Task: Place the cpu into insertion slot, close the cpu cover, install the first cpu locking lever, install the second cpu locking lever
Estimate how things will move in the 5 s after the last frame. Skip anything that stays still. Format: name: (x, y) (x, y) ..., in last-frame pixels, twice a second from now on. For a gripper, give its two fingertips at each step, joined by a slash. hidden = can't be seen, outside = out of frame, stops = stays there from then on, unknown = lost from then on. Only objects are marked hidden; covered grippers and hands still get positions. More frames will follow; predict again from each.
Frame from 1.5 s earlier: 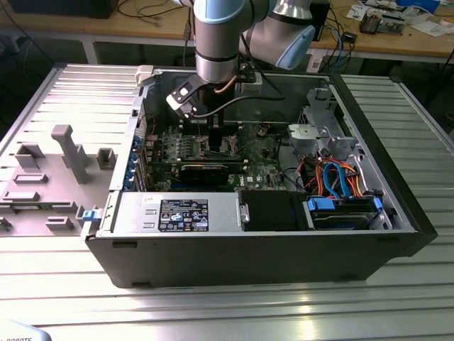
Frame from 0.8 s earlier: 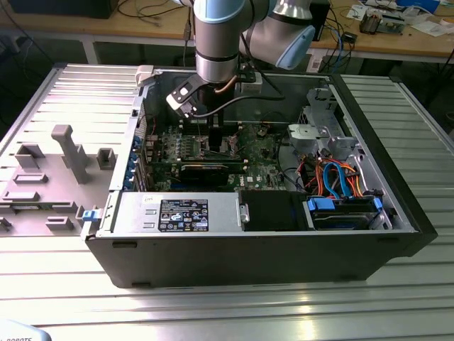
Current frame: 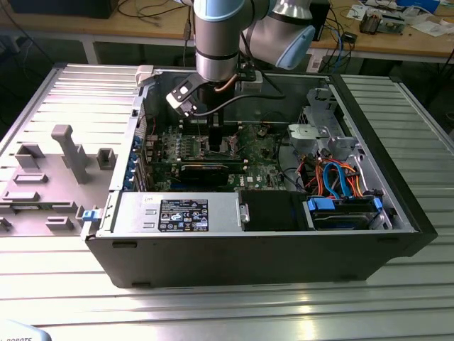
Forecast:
gripper: (214, 156)/(214, 137) (214, 153)/(214, 140) (214, 149)/(214, 144) (214, 146)/(214, 146) (214, 146)/(214, 146) (214, 146)/(214, 146) (214, 146)/(214, 146) (216, 146)/(216, 146) (216, 144)/(216, 144) (216, 142)/(216, 142) (216, 138)/(216, 138)

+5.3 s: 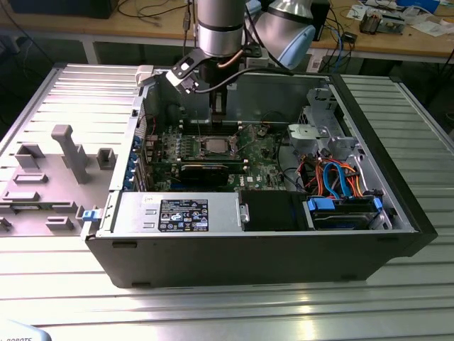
gripper: (217, 134)/(217, 134) (217, 133)/(217, 133) (220, 133)/(220, 133) (225, 133)/(225, 133) (230, 134)/(230, 133) (235, 134)/(235, 134) (235, 132)/(235, 132) (238, 132)/(238, 132) (243, 132)/(243, 132) (246, 132)/(246, 132) (250, 133)/(250, 132)

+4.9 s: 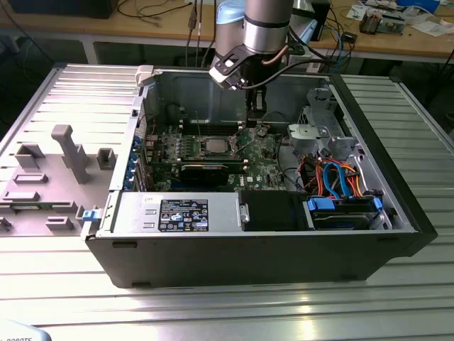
gripper: (249, 133)/(249, 132) (254, 133)/(254, 133) (257, 133)/(257, 133) (261, 134)/(261, 134) (263, 136)/(263, 136) (262, 139)/(262, 139) stops

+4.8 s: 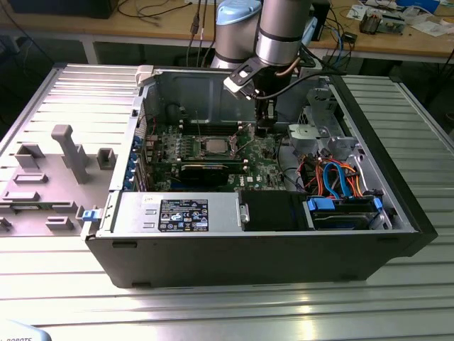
gripper: (259, 140)/(259, 140) (258, 140)/(258, 140) (256, 140)/(256, 140) (255, 140)/(255, 140) (252, 140)/(252, 140) (251, 140)/(251, 140) (250, 140)/(249, 140) (247, 140)/(247, 140) (246, 140)/(246, 140) stops

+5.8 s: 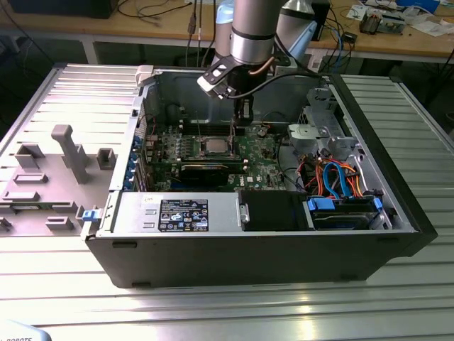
hinged metal CPU cover: (232, 134) (227, 138) (222, 141) (219, 144) stops
gripper: (239, 140)/(239, 140) (236, 140)/(236, 140) (234, 140)/(234, 140) (232, 140)/(232, 140) (229, 140)/(229, 140) (226, 141)/(226, 141) (218, 143)/(218, 143) (210, 145)/(210, 145) (208, 146)/(208, 146) (207, 148)/(207, 148) (207, 150)/(207, 150)

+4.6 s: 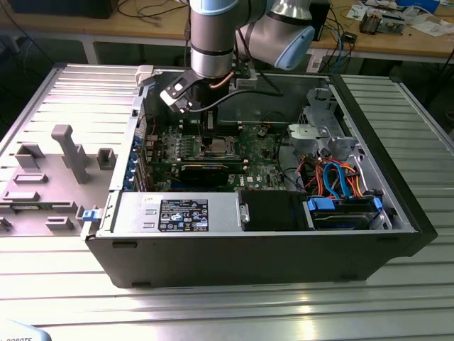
gripper: (207, 148)/(207, 148) (207, 151)/(207, 150) (206, 151)/(206, 151) (206, 148)/(206, 148) (213, 148)/(213, 148) (216, 148)/(216, 148) (216, 148)/(216, 148) (216, 148)/(216, 148) (217, 145)/(217, 145) (218, 138)/(218, 138) (218, 134)/(218, 134)

